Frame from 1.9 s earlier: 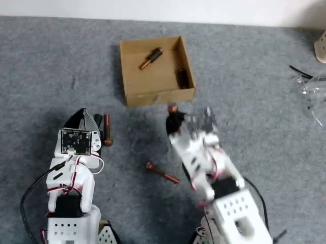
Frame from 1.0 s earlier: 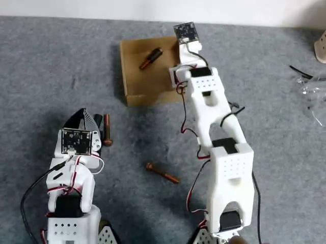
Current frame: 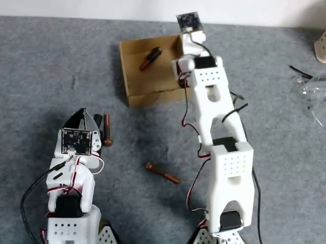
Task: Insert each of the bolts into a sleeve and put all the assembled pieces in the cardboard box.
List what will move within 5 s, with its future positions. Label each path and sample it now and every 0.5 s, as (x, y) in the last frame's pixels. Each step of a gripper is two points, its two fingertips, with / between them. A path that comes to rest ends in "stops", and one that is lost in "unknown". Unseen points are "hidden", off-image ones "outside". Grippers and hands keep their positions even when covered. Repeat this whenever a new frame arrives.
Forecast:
left gripper: (83, 109)/(86, 109) (84, 109)/(87, 109) (84, 109)/(87, 109) (84, 109)/(87, 109) (84, 109)/(87, 109) (84, 109)/(87, 109) (84, 109)/(87, 109) (83, 109)/(86, 109) (77, 109)/(80, 109) (73, 112)/(77, 112) (76, 118)/(82, 118)
right gripper: (177, 76)/(189, 73) (178, 70)/(191, 67) (177, 73)/(192, 68) (178, 88)/(194, 82) (181, 114)/(196, 109) (179, 130)/(193, 125) (165, 145)/(177, 137) (155, 159)/(166, 150) (156, 164)/(166, 155) stops

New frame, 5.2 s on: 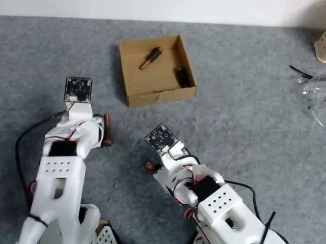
left gripper: (83, 123)/(90, 123) (88, 124)/(97, 126) (84, 126)/(94, 126) (97, 130)/(107, 131) (101, 132)/(111, 133) (100, 131)/(110, 133) (97, 130)/(108, 131) (97, 129)/(108, 131) (102, 130)/(112, 132) (101, 130)/(109, 131) (102, 131)/(108, 132)

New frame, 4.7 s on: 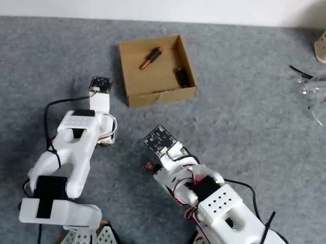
copper bolt: (105, 131) hidden hidden hidden hidden hidden hidden hidden (120, 171) stops
left gripper: (101, 131)/(109, 132) (102, 132)/(107, 133) (97, 132)/(103, 133) (107, 152)/(109, 157) (111, 163)/(111, 169) (110, 168)/(110, 173) (108, 172)/(110, 178) (110, 170)/(111, 177) (111, 167)/(113, 175) (104, 159)/(111, 166) (80, 148)/(89, 149)
right gripper: (156, 165)/(167, 156) (156, 165)/(167, 156) (156, 165)/(167, 156) (156, 165)/(167, 156) (161, 161)/(172, 152) (169, 155)/(181, 147) (177, 148)/(190, 142) (176, 147)/(189, 141) stops

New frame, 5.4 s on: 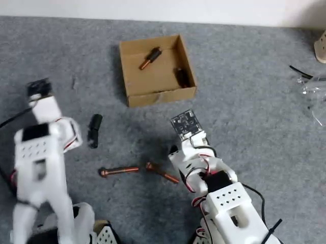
left gripper: (62, 139)/(72, 135) (46, 137)/(59, 131) (22, 147)/(36, 137) stops
right gripper: (173, 146)/(186, 140) (171, 147)/(184, 141) (167, 153)/(180, 146) (149, 147)/(162, 141) (131, 140)/(144, 135) (111, 128)/(123, 125) (94, 118)/(107, 117) (90, 120)/(103, 121) (91, 121)/(101, 122) (100, 110)/(109, 111) (114, 90)/(123, 91)

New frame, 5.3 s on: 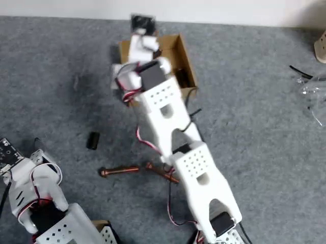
black sleeve: hidden (142, 53) (177, 67) (191, 116) (198, 144) (202, 147) stops
left gripper: (23, 149)/(37, 139) (24, 149)/(38, 139) (26, 148)/(40, 138) (39, 140)/(55, 133) (64, 138)/(81, 137) (84, 149)/(104, 145) (97, 163)/(112, 158) (107, 171)/(120, 165) (107, 172)/(120, 165) (106, 172)/(118, 164) (105, 171)/(116, 163)
right gripper: (122, 78)/(131, 79) (137, 53)/(149, 53) (171, 66)/(184, 66) (184, 117)/(198, 114) (192, 147)/(205, 143) (196, 150)/(208, 146) stops

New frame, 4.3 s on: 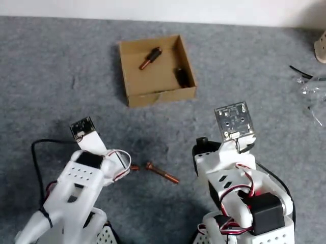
copper bolt: (120, 170) (119, 168) (116, 167) (113, 172) (108, 178) (99, 161) (86, 150) (71, 153) (62, 134) (80, 117) (111, 120)
black sleeve: (202, 145) (202, 145) (202, 145) (202, 145) (202, 145) (202, 145) (205, 147) (213, 152) (209, 144) (181, 142) (161, 148)
left gripper: (106, 172)/(119, 164) (105, 171)/(117, 163) (104, 170)/(114, 163) (101, 170)/(108, 164) (99, 171)/(104, 167) (92, 154)/(97, 151) (80, 144)/(88, 142) (66, 152)/(76, 149) (58, 134)/(69, 129) (72, 114)/(83, 107) (102, 114)/(113, 109)
right gripper: (196, 147)/(208, 144) (196, 147)/(208, 144) (196, 147)/(208, 144) (196, 147)/(208, 144) (196, 147)/(208, 144) (196, 147)/(208, 144) (199, 149)/(212, 145) (206, 151)/(221, 147) (203, 143)/(216, 139) (176, 141)/(187, 136) (156, 149)/(165, 142)

